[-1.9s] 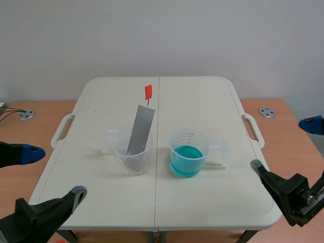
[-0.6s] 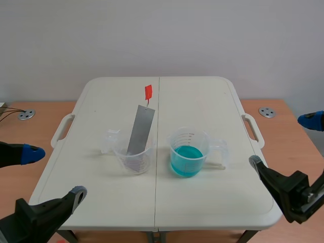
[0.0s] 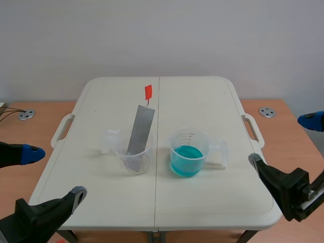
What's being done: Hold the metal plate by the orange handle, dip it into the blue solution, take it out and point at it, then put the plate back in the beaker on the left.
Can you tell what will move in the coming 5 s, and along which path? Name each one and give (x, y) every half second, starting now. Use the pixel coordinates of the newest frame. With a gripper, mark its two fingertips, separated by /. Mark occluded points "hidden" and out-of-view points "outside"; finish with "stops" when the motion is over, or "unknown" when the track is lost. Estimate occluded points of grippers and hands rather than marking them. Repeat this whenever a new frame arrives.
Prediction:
robot's left gripper: (46, 160)/(83, 193) (46, 160)/(83, 193) (60, 193)/(60, 193) outside outside outside outside stops
robot's right gripper: (260, 156)/(306, 122) (257, 142)/(303, 114) (228, 115)/(272, 97) (194, 108)/(233, 96) (163, 96)/(199, 90) (143, 94)/(177, 90) (135, 89)/(168, 88) (125, 92)/(157, 92) (132, 93)/(151, 93) (138, 88)/(145, 88) (133, 88)/(134, 88)

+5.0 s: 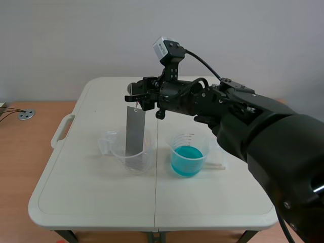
metal plate with orange handle: (135, 134) (132, 126) (125, 123) (118, 121) (127, 90) (144, 78) (170, 91) (191, 93) (199, 91) stops
robot's left gripper: outside outside outside outside outside outside outside outside outside (52, 168)/(52, 168) (120, 149)/(120, 149)
robot's right gripper: (133, 88)/(134, 88) (122, 83)/(123, 83) (112, 86)/(113, 86) (100, 78)/(101, 78) (108, 37)/(109, 36) (128, 15)/(129, 15) (160, 18)/(161, 17) (189, 30)/(190, 29) (198, 36)/(199, 35) (198, 36)/(199, 35) (199, 30)/(200, 29)

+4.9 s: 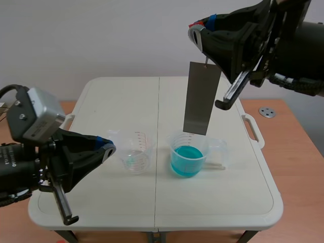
metal plate with orange handle: (200, 93) (201, 92) (202, 92) (202, 92) (201, 92) (201, 92) (203, 97) (203, 106) (200, 115) (197, 124) (194, 134)
robot's left gripper: (112, 151)/(112, 151) (149, 151)/(149, 151) (159, 135)/(159, 135) (165, 129)/(165, 129) (174, 133)/(174, 133) (116, 136)/(116, 136) outside outside outside outside outside
robot's right gripper: (199, 31)/(200, 30) (199, 30)/(200, 29) (199, 30)/(200, 29) (199, 31)/(200, 30) (199, 31)/(200, 30) (199, 31)/(200, 30) (199, 32)/(200, 31) (204, 47)/(205, 46) (198, 63)/(199, 62) (197, 75)/(198, 74) (191, 91)/(192, 90)

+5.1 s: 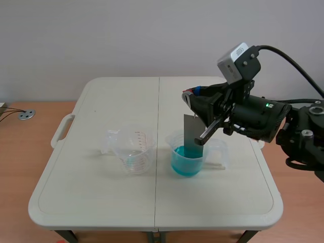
metal plate with orange handle: (194, 136) (192, 138) (192, 138) (192, 139) (192, 139) (192, 139) (192, 133) (193, 119) (192, 106) (191, 98) (190, 89)
robot's right gripper: (189, 94)/(190, 94) (188, 98)/(189, 98) (189, 99)/(190, 98) (189, 100)/(189, 99) (189, 100)/(189, 99) (189, 99)/(189, 99) (188, 97)/(189, 96) (194, 76)/(194, 75) (187, 55)/(187, 54) (186, 30)/(187, 29) (184, 28)/(185, 28)

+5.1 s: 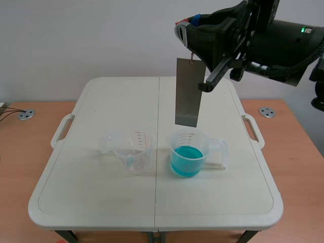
metal plate with orange handle: (189, 88) (189, 88) (189, 88) (189, 88) (189, 88) (185, 85) (177, 80) (169, 75) (156, 76) (136, 88) (116, 99)
robot's left gripper: outside (84, 140)/(84, 140) (144, 135)/(144, 135) (161, 135)/(161, 135) (162, 130)/(162, 130) (129, 124)/(129, 124) outside outside outside outside outside
robot's right gripper: (184, 28)/(185, 28) (184, 28)/(185, 27) (184, 28)/(185, 27) (184, 28)/(185, 27) (184, 28)/(185, 27) (184, 28)/(185, 27) (184, 28)/(185, 27) (176, 20)/(177, 19) (138, 6)/(139, 5) (120, 35)/(121, 35) (99, 45)/(100, 44)

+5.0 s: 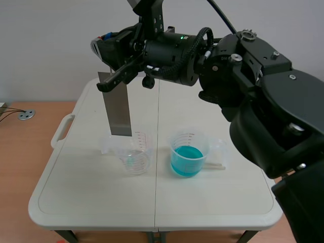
metal plate with orange handle: (116, 99) (120, 104) (123, 109) (125, 125) (127, 136) (129, 138) (133, 137) (138, 135) stops
robot's left gripper: outside outside outside outside outside outside outside outside outside outside outside/(6, 125)
robot's right gripper: (99, 45)/(100, 44) (104, 45)/(105, 45) (108, 60)/(109, 59) (114, 84)/(115, 83) (115, 98)/(116, 98) (112, 100)/(118, 98) (115, 106)/(131, 98) (139, 93)/(171, 84) (168, 93)/(202, 81) (186, 108)/(227, 88) (198, 163)/(246, 131)

